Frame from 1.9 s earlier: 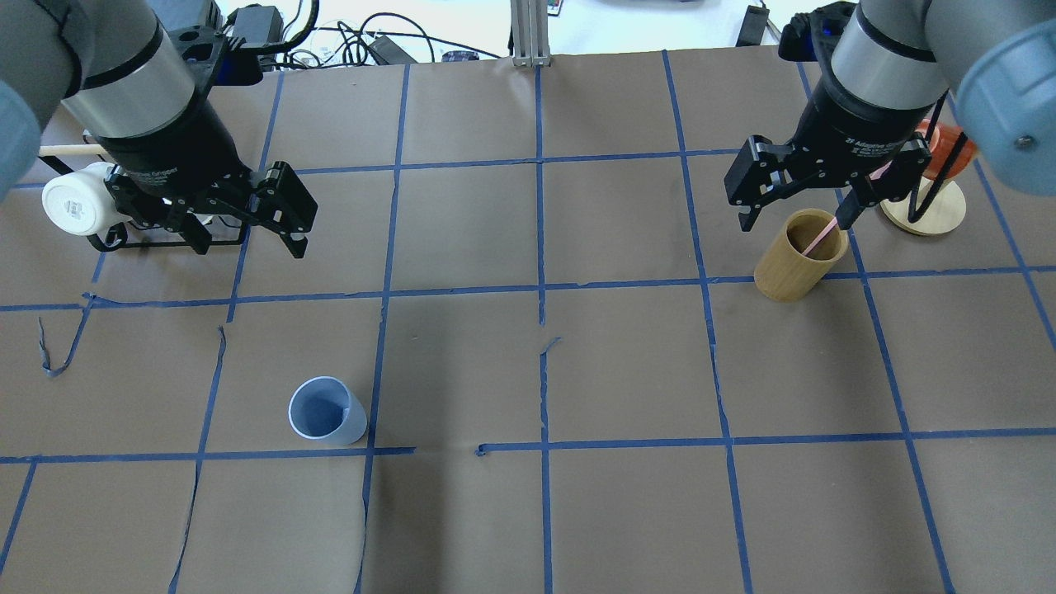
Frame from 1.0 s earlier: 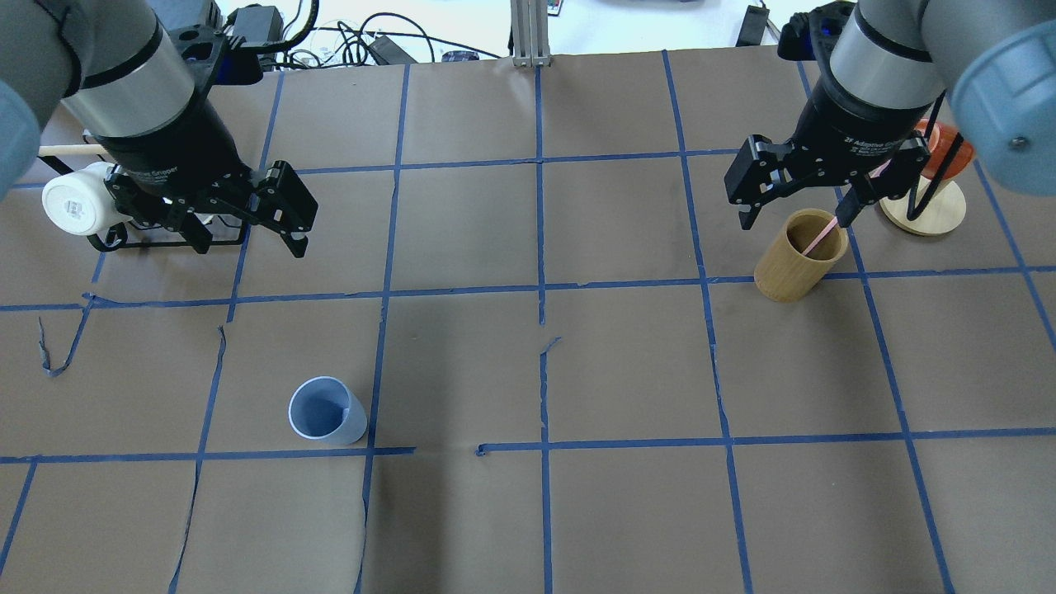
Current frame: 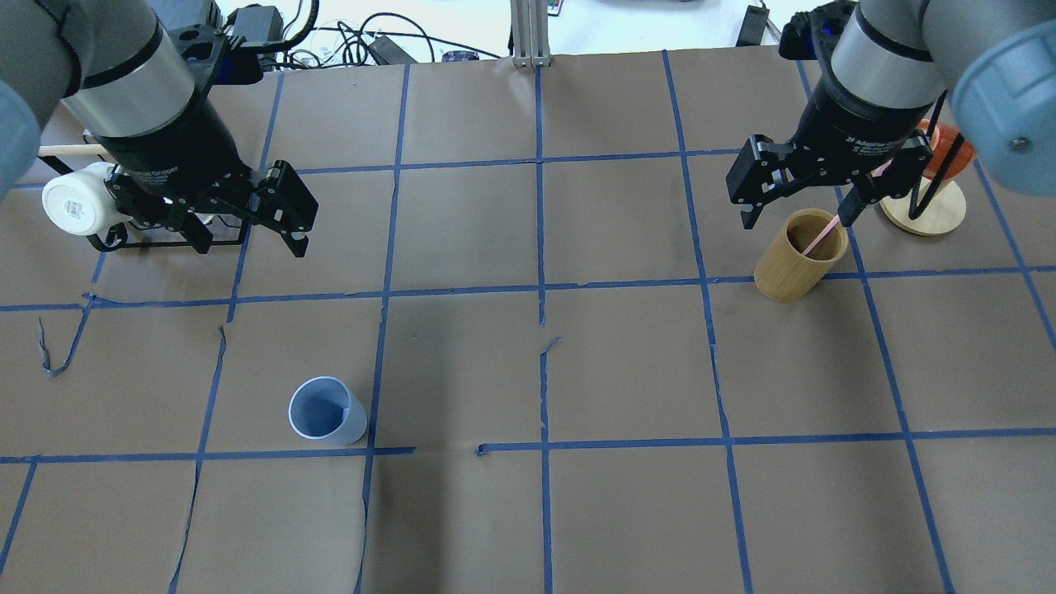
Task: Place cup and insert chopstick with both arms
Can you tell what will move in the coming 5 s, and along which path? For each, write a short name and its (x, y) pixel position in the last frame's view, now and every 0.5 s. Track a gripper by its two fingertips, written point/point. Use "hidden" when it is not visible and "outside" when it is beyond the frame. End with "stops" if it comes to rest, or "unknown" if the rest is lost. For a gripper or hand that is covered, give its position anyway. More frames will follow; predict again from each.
robot's left gripper: (211, 248)/(300, 250) (211, 247)/(300, 250) (216, 252)/(304, 255) (236, 308)/(321, 312) (267, 392)/(345, 393) (307, 430)/(379, 430) (324, 434)/(384, 435) (331, 435)/(371, 436) (326, 417)/(366, 419) (329, 424)/(362, 426) (338, 429)/(357, 431)
robot's right gripper: (749, 221)/(838, 219) (749, 220)/(838, 218) (758, 209)/(847, 209) (823, 162)/(912, 169) (851, 150)/(934, 161) (851, 174)/(928, 188) (833, 171)/(895, 185) (846, 165)/(895, 176) (853, 163)/(888, 170) (863, 159)/(882, 163) (866, 158)/(880, 161)

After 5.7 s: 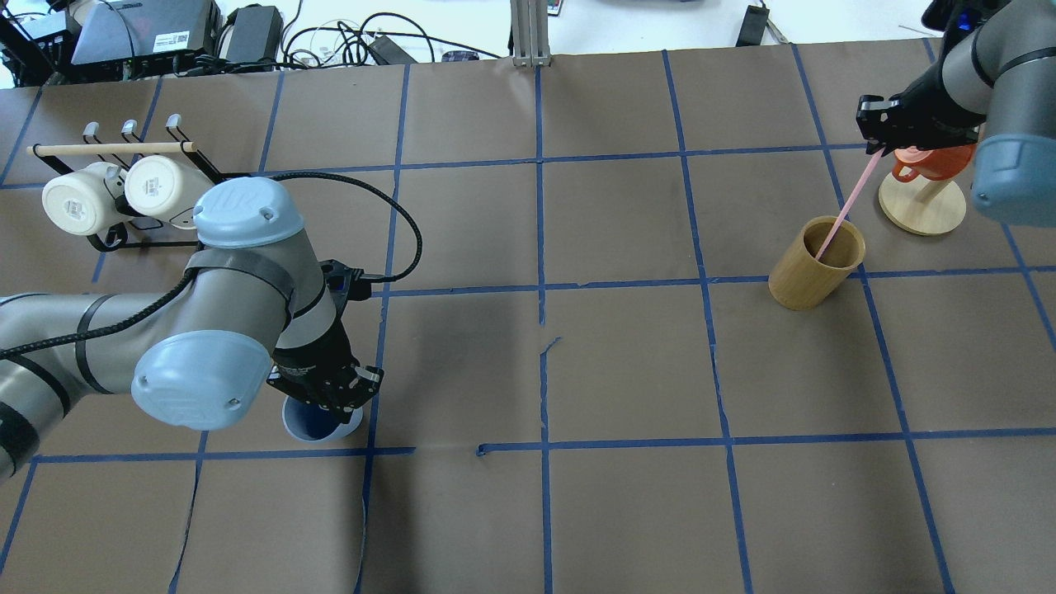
light blue cup: (322, 409) (362, 375) (444, 353) (515, 362) (531, 373) (537, 372) (544, 369) stops
pink chopstick: (842, 216) (849, 196) (869, 171) (883, 144) (834, 145) (779, 157) (732, 171) (667, 211) (594, 261) (577, 289) (572, 311)
robot's left gripper: (344, 417)/(346, 417) (373, 378)/(375, 378) (479, 329)/(481, 328) (543, 351)/(545, 350) (558, 367)/(559, 366) (519, 358)/(559, 339) (449, 269)/(521, 246) (308, 192)/(391, 185) (255, 192)/(340, 192) (248, 179)/(332, 179) (245, 185)/(329, 185)
robot's right gripper: (874, 146)/(881, 147) (878, 125)/(885, 127) (907, 87)/(914, 89) (936, 45)/(945, 47) (865, 47)/(874, 49) (785, 66)/(794, 68) (754, 82)/(763, 83) (688, 126)/(697, 128) (611, 187)/(619, 189) (586, 219)/(593, 222) (586, 228)/(593, 230)

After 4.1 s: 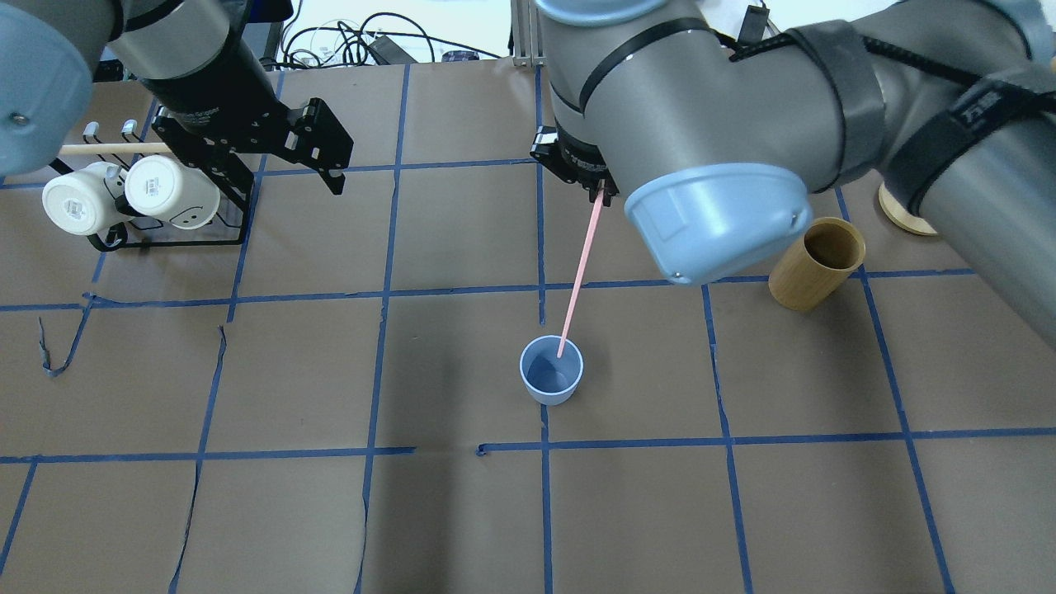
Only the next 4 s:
pink chopstick: (581, 271) (576, 293) (571, 315) (573, 334) stops
robot's right gripper: (603, 194)/(611, 196) (585, 222)/(592, 224) (586, 229)/(594, 232) (563, 219)/(623, 238) (589, 190)/(670, 212) (663, 184)/(751, 191) (748, 199)/(839, 200) (767, 218)/(858, 216) (769, 225)/(859, 218)

